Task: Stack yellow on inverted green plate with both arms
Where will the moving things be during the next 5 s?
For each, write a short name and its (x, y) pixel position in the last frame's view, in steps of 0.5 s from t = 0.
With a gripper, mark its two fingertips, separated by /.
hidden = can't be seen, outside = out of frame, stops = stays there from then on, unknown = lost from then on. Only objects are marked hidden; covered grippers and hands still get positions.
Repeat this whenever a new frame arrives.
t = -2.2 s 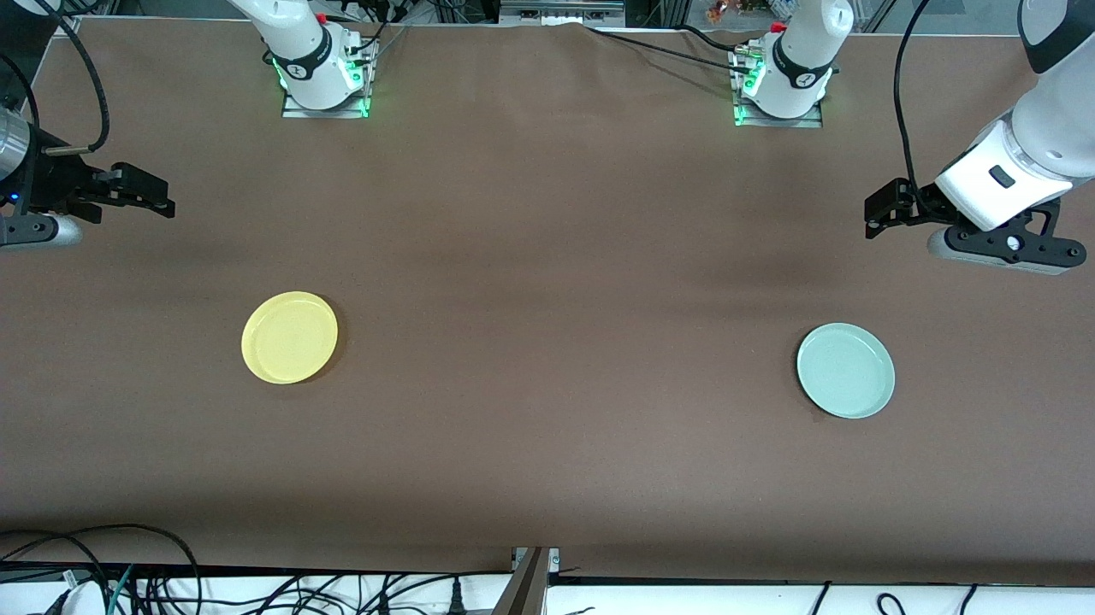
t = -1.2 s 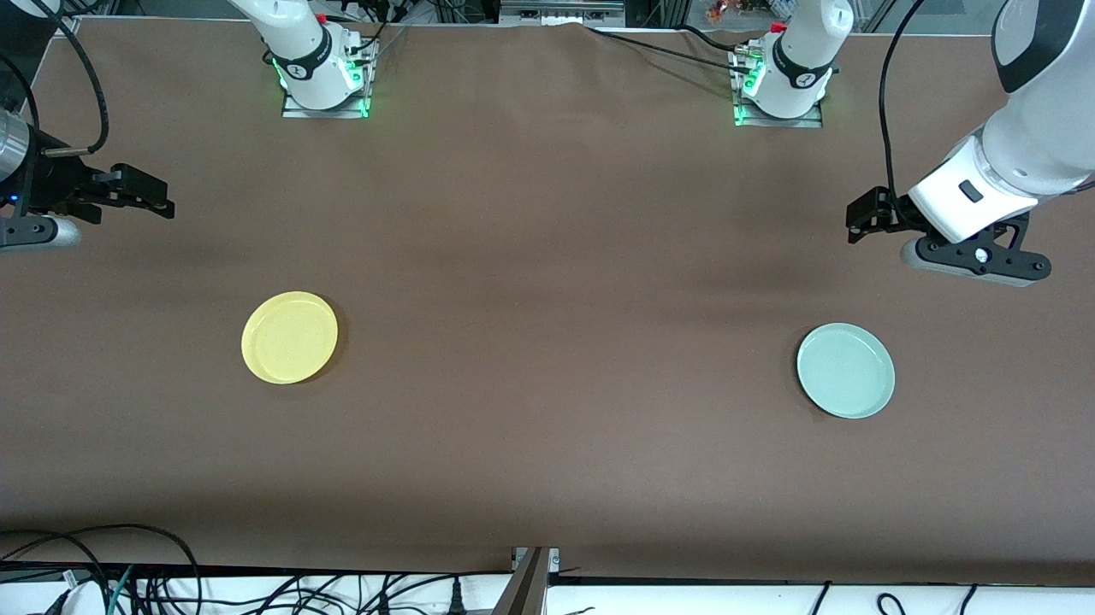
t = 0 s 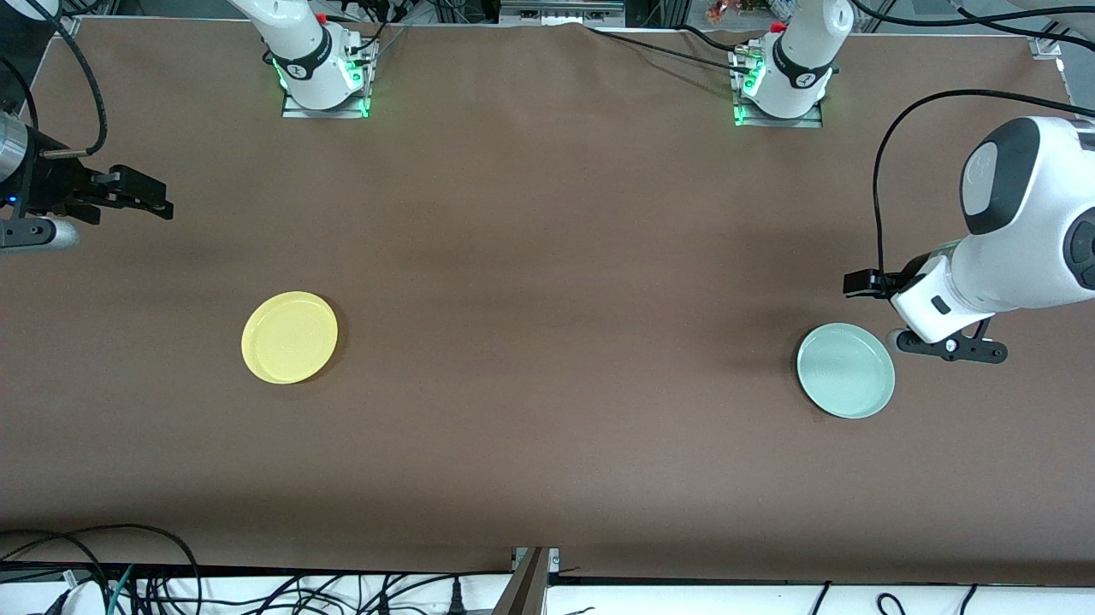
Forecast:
pale green plate: (845, 371) (845, 371) (845, 371) (845, 371) (845, 371) (845, 371) (847, 370) (849, 369) (849, 366) (818, 340) (770, 314)
robot's left gripper: (851, 291)/(912, 298) (870, 313)/(925, 321) (848, 328)/(897, 335) (861, 348)/(909, 352) (870, 364)/(916, 367) (873, 370)/(919, 375) (887, 374)/(905, 377) (897, 379)/(899, 379) (903, 378)/(905, 379) (878, 350)/(880, 351) (822, 312)/(825, 312)
robot's right gripper: (100, 217)/(167, 213) (100, 218)/(166, 213) (99, 218)/(166, 213) (94, 229)/(161, 226) (97, 234)/(163, 230) (111, 245)/(175, 242) (107, 248)/(172, 246) (117, 263)/(181, 261) (147, 300)/(204, 299) (164, 310)/(218, 308) (179, 310)/(227, 309)

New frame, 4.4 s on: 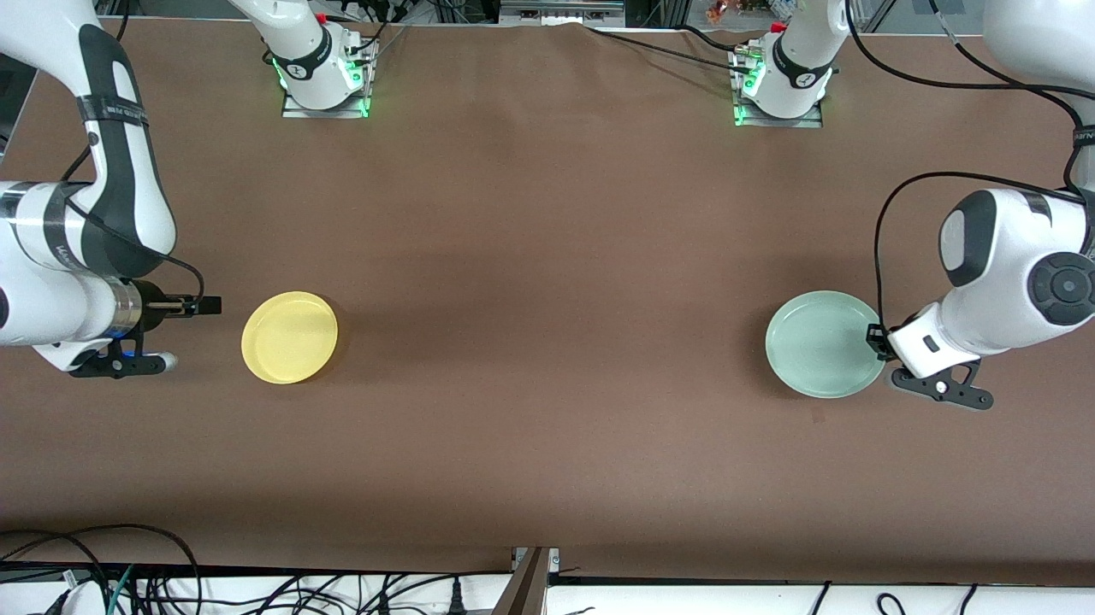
yellow plate: (289, 337) (289, 337) (289, 337) (289, 337) (289, 337) (289, 336) (289, 328) (292, 329) (279, 326) (265, 323) (266, 312)
pale green plate: (825, 343) (777, 318) (725, 288) (682, 267) (637, 258) (583, 257) (560, 260) (552, 264) (551, 262) (543, 256) (537, 251)
robot's left gripper: (882, 354)/(884, 354) (832, 319)/(834, 320) (765, 275)/(767, 274) (701, 245)/(702, 245) (642, 232)/(643, 231) (588, 237)/(589, 236) (557, 239)/(557, 238) (553, 240)/(553, 240) (550, 238)/(551, 237) (543, 234)/(545, 227) (531, 223)/(541, 209)
robot's right gripper: (161, 309)/(216, 307) (177, 310)/(226, 309) (195, 309)/(237, 310) (208, 314)/(246, 315) (218, 316)/(256, 318) (235, 320)/(257, 321) (249, 322)/(250, 322) (248, 329)/(249, 329) (233, 328)/(234, 328) (216, 326)/(217, 326) (218, 315)/(219, 315)

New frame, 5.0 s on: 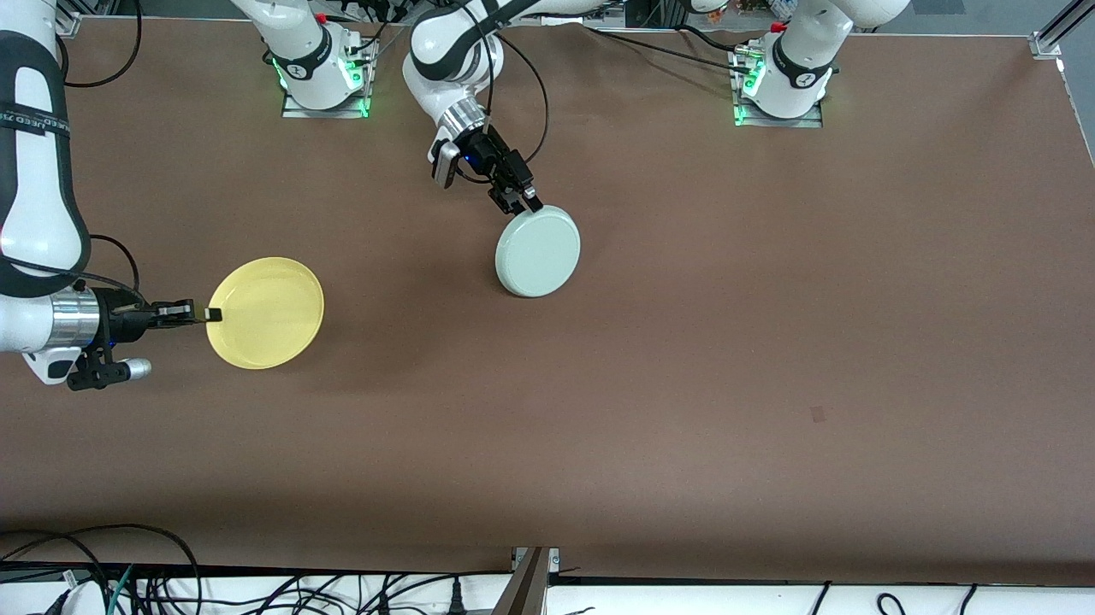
yellow plate: (265, 313) (274, 305) (296, 301) (317, 300) (354, 293) (415, 274) (468, 259) (511, 242) (527, 241) stops
robot's left gripper: (532, 225)/(541, 211) (515, 217)/(539, 201) (494, 225)/(524, 212) (472, 221)/(507, 207) (486, 258)/(528, 240) (538, 283)/(590, 263) (655, 274)/(714, 258) (763, 253)/(828, 242) (837, 199)/(909, 189) (845, 199)/(911, 188) (899, 215)/(963, 205)
robot's right gripper: (217, 315)/(218, 315) (226, 308)/(227, 308) (250, 304)/(251, 304) (267, 305)/(269, 305) (306, 299)/(307, 299) (366, 279)/(367, 278) (435, 261)/(436, 261) (477, 239)/(478, 239) (484, 243)/(485, 243) stops

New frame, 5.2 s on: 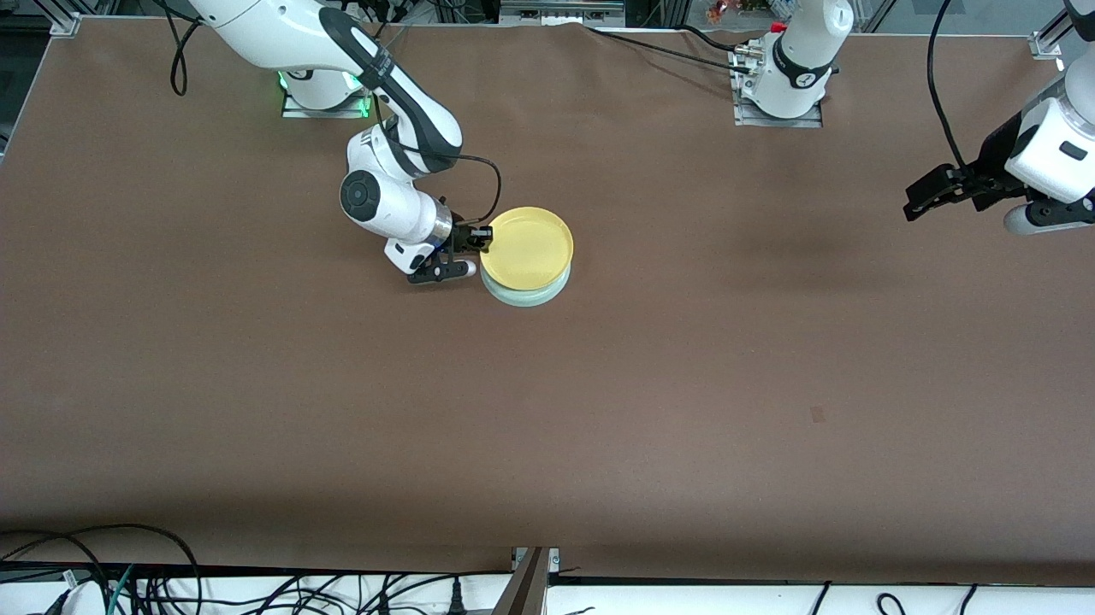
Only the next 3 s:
robot's left gripper: (909, 213)/(973, 204) (914, 206)/(980, 199) (918, 213)/(984, 207) (929, 229)/(995, 223) (944, 249)/(1012, 242) (938, 248)/(1005, 241) (932, 246)/(999, 239)
robot's right gripper: (484, 250)/(485, 250) (474, 261)/(491, 258) (389, 287)/(434, 280) (246, 307)/(302, 299) (140, 257)/(206, 252) (72, 193)/(145, 192) (81, 194)/(152, 193)

